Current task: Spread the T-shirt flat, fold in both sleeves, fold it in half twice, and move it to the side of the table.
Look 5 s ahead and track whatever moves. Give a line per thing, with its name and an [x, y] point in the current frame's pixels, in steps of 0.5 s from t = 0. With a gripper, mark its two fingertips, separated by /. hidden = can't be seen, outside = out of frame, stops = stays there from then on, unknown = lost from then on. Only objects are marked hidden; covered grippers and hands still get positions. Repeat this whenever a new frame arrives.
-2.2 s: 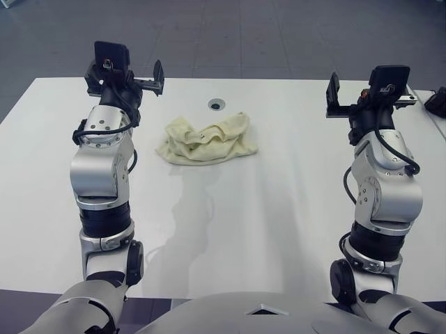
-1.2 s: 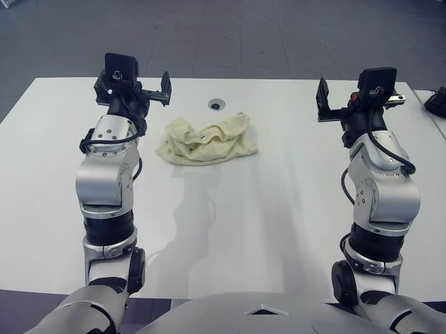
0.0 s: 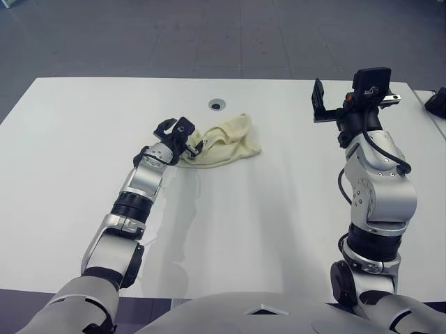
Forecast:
pale yellow T-shirt: [211, 144] [237, 181] [236, 181] [236, 181] [236, 181] [237, 181] [238, 181] [238, 181] [237, 167] [236, 152] [242, 93]
left gripper: [175, 120]/[202, 142] [199, 145]/[224, 170] [188, 135]/[220, 157] [178, 125]/[216, 143] [167, 115]/[211, 129] [190, 147]/[199, 186] [205, 148]/[208, 186] [210, 150]/[211, 180] [209, 128]/[210, 146] [207, 106]/[208, 111] [212, 64]/[213, 67]
right gripper: [317, 78]/[379, 76] [256, 183]/[280, 148] [259, 183]/[275, 157] [261, 183]/[269, 166] [263, 182]/[264, 175] [270, 168]/[270, 162] [269, 168]/[268, 161] [269, 168]/[268, 161] [274, 139]/[274, 134] [279, 111]/[280, 106] [286, 62]/[289, 58]

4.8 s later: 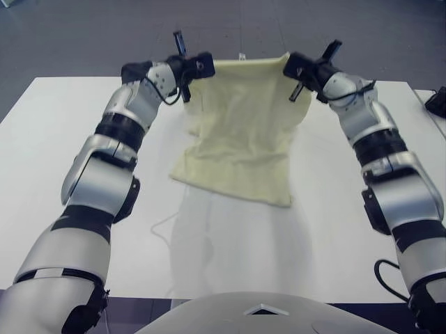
pale yellow T-shirt: [242, 129] [242, 38] [247, 118] [242, 145] [237, 172] [235, 182] [235, 182] [235, 182] [233, 182] [230, 182] [234, 182]
left gripper: [212, 64]/[213, 67] outside [208, 112]/[208, 115] [193, 138]/[195, 149] [178, 163]/[182, 183] [140, 169]/[157, 184] [142, 178]/[156, 186] [151, 186]/[153, 188] [139, 186]/[141, 189] [151, 170]/[153, 173] [187, 170]/[194, 174]
right gripper: [286, 62]/[289, 58] outside [297, 122]/[298, 116] [296, 157]/[298, 144] [296, 191]/[299, 171] [290, 165]/[311, 140] [286, 156]/[317, 129] [282, 152]/[317, 124] [282, 154]/[316, 125] [282, 154]/[316, 126] [290, 167]/[324, 146]

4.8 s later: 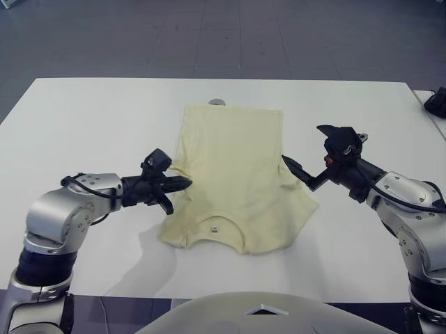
pale yellow T-shirt: [233, 182] [234, 182] [234, 182] [234, 182] [240, 183] [246, 184] stops
left gripper: [190, 180]/[192, 182] [184, 155]/[196, 162] [160, 136]/[187, 146] [152, 133]/[183, 143] [151, 135]/[182, 144] [152, 142]/[182, 151] [151, 168]/[178, 184] [153, 171]/[179, 189] [164, 199]/[172, 237] [180, 216]/[183, 242] [195, 232]/[194, 248]
right gripper: [282, 155]/[316, 127] [302, 185]/[336, 174] [304, 205]/[324, 199] [306, 206]/[316, 203] [297, 197]/[305, 194] [288, 186]/[296, 182] [305, 188]/[321, 176] [283, 232]/[302, 202] [300, 214]/[319, 175] [298, 230]/[308, 199] [296, 246]/[296, 223]

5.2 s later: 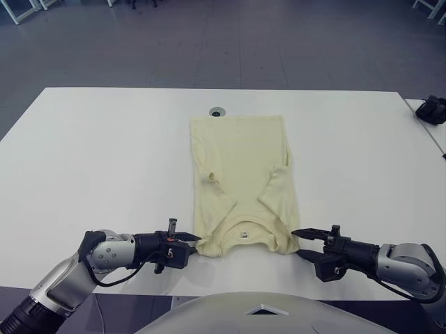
pale yellow T-shirt: [244, 186] [241, 187] [235, 203] [232, 202] [232, 183] [231, 165] [231, 164] [233, 160] [233, 159] [234, 173] [228, 202]
left gripper: [201, 239]/[198, 250] [191, 240]/[190, 246] [182, 258]/[181, 265] [180, 236]/[180, 244] [184, 180]/[185, 186] [188, 124]/[190, 129] [186, 131]/[189, 135] [176, 105]/[185, 113] [187, 133]/[198, 161] [193, 130]/[197, 164] [215, 106]/[218, 143]
right gripper: [295, 252]/[291, 232] [294, 250]/[291, 241] [290, 264]/[288, 259] [284, 240]/[282, 235] [276, 183]/[276, 178] [268, 126]/[270, 121] [269, 135]/[273, 132] [271, 118]/[280, 108] [264, 134]/[272, 109] [269, 171]/[263, 138] [246, 213]/[237, 174]

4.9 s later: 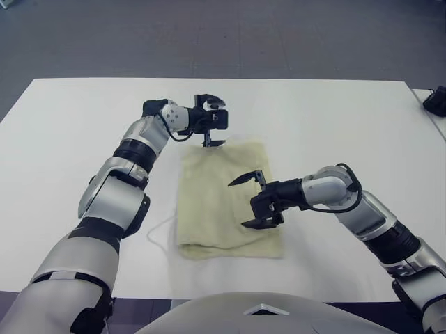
pale yellow T-shirt: [228, 202] [229, 202] [229, 202] [228, 202] [227, 202] [227, 203] [232, 205] [236, 206] [238, 200] [238, 181] [240, 163]
left gripper: [225, 104]/[226, 141] [174, 113]/[187, 150] [167, 223]/[158, 266] [184, 228]/[177, 255] [190, 235]/[185, 249] [189, 240]/[187, 247] [192, 238]/[190, 245] [195, 236]/[194, 244] [198, 214]/[198, 223] [200, 164]/[203, 172] [205, 130]/[208, 139]
right gripper: [241, 224]/[228, 186] [264, 168]/[276, 128] [307, 261]/[309, 219] [282, 259]/[281, 218] [269, 254]/[264, 222] [265, 247]/[258, 227] [272, 245]/[267, 229] [278, 242]/[276, 231] [279, 222]/[279, 213] [269, 174]/[276, 166] [272, 150]/[281, 143]

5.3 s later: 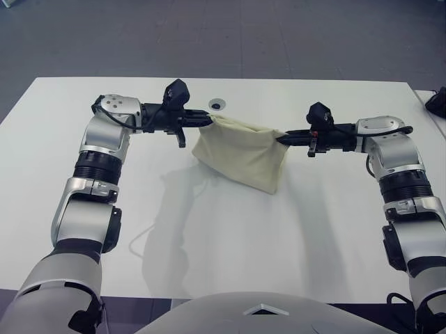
pale yellow T-shirt: [241, 152] [242, 159] [240, 154] [241, 154] [242, 154] [246, 157] [265, 177] [278, 190] [279, 191] [283, 185] [289, 177]
left gripper: [208, 113]/[212, 122] [215, 125]/[218, 130] [214, 107]/[220, 116] [200, 114]/[211, 134] [185, 121]/[202, 151] [176, 130]/[190, 164] [166, 141]/[182, 175] [168, 139]/[185, 173] [174, 134]/[190, 168] stops
right gripper: [276, 140]/[285, 132] [266, 153]/[275, 147] [273, 141]/[277, 135] [263, 142]/[274, 126] [253, 143]/[270, 118] [259, 151]/[279, 125] [286, 176]/[311, 149] [273, 176]/[297, 153] [249, 155]/[271, 137] [254, 152]/[279, 134] [256, 164]/[279, 148]

